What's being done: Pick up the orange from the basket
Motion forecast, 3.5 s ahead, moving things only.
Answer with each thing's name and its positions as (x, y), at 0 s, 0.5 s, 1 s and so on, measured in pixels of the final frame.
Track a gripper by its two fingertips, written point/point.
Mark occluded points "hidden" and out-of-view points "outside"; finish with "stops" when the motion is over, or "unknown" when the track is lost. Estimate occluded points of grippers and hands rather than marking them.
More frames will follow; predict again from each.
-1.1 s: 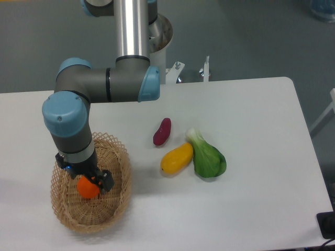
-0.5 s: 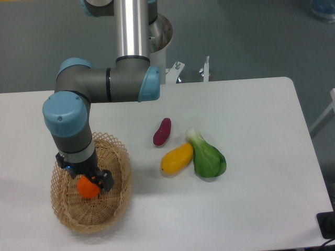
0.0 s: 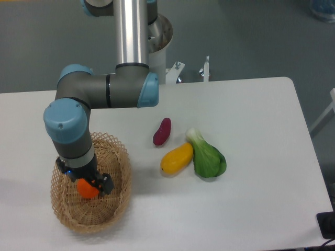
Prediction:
orange: (88, 188) (88, 188) (88, 188) (89, 188) (90, 188) (98, 186) (129, 175) (159, 171)
gripper: (104, 192)/(77, 178) (102, 191)/(76, 178) (99, 191)/(75, 178) (98, 191)/(76, 179) (94, 189)/(82, 182) (94, 189)/(83, 182) (134, 174)/(121, 165) (167, 173)/(153, 163)

